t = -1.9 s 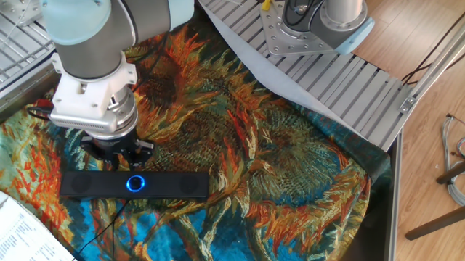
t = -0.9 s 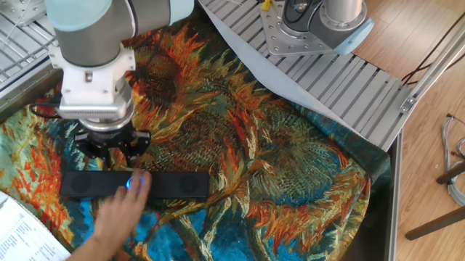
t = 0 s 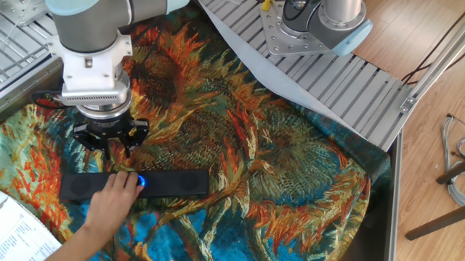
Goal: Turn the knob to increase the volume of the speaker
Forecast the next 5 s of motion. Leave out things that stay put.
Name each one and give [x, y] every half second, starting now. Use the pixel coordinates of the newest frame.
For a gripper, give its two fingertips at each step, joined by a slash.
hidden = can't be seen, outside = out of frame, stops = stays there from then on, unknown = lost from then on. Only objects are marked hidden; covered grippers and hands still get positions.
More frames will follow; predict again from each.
gripper: [129, 153]/[110, 155] [129, 156]/[110, 157] [130, 156]/[111, 158] [130, 156]/[111, 158] [130, 157]/[111, 159] [130, 157]/[111, 159] [130, 157]/[111, 159] [130, 159]/[111, 161] [131, 165]/[112, 167] [139, 171]/[119, 172] [142, 176]/[123, 176]

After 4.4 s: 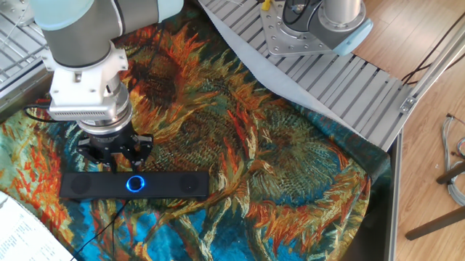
gripper: [136, 168]/[117, 170] [142, 175]/[122, 175] [139, 175]/[120, 175] [142, 173]/[123, 173] [144, 175]/[125, 174] [141, 179]/[121, 178] [143, 185]/[123, 183] [143, 187]/[123, 186] [145, 189]/[125, 188] [145, 187]/[125, 186] [145, 182]/[126, 181]

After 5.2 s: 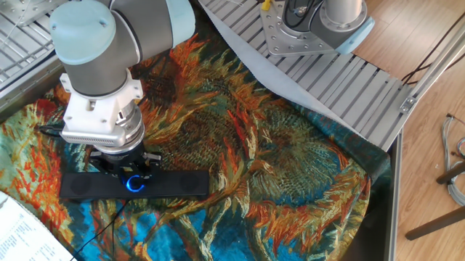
black soundbar speaker: [134, 185] [134, 185] [134, 185] [134, 184] [133, 185] [131, 186] [129, 187] [125, 188] [122, 189] [117, 190] [114, 191]
gripper: [145, 182]/[126, 180] [147, 183]/[128, 182] [146, 185]/[129, 184] [144, 184]/[130, 183] [141, 184]/[130, 183] [139, 186]/[127, 184] [136, 186]/[125, 184] [132, 187]/[122, 185] [127, 188]/[119, 186] [121, 190]/[114, 187] [116, 191]/[108, 187]

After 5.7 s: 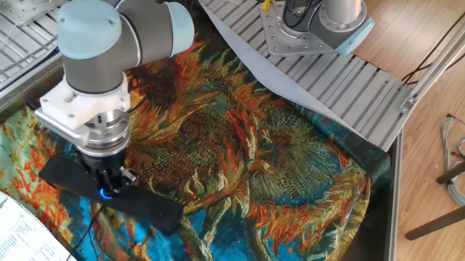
gripper: [114, 193]/[108, 189] [114, 195]/[109, 191] [118, 196]/[110, 191] [124, 196]/[110, 189] [126, 196]/[110, 190] [125, 192]/[108, 189] stops

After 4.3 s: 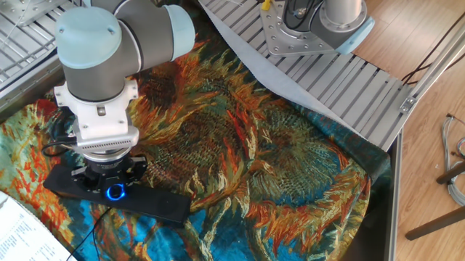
black soundbar speaker: [117, 194] [117, 194] [117, 194] [117, 194] [117, 195] [118, 195] [117, 195] [114, 195] [111, 199] [109, 202] [109, 205]
gripper: [126, 190]/[105, 194] [127, 191]/[108, 195] [129, 192]/[110, 196] [127, 190]/[108, 194] [128, 189]/[108, 194] [131, 190]/[114, 195] [124, 190]/[116, 192] [116, 190]/[110, 191] [112, 193]/[108, 193] [110, 197]/[106, 197] [109, 199]/[105, 198]

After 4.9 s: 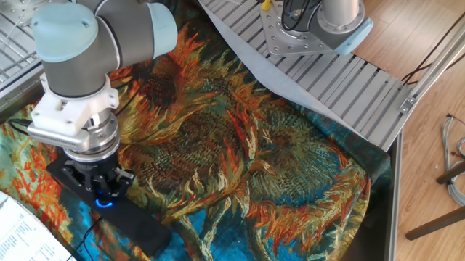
black soundbar speaker: [109, 204] [108, 207] [106, 208] [104, 209] [100, 210] stops
gripper: [109, 198]/[105, 198] [108, 200]/[104, 199] [107, 202]/[104, 202] [104, 206]/[100, 205] [100, 207]/[97, 206] [99, 206]/[97, 205] [98, 205]/[96, 204] [100, 206]/[98, 205] [102, 203]/[100, 202] [101, 205]/[100, 204] [96, 207]/[95, 205]

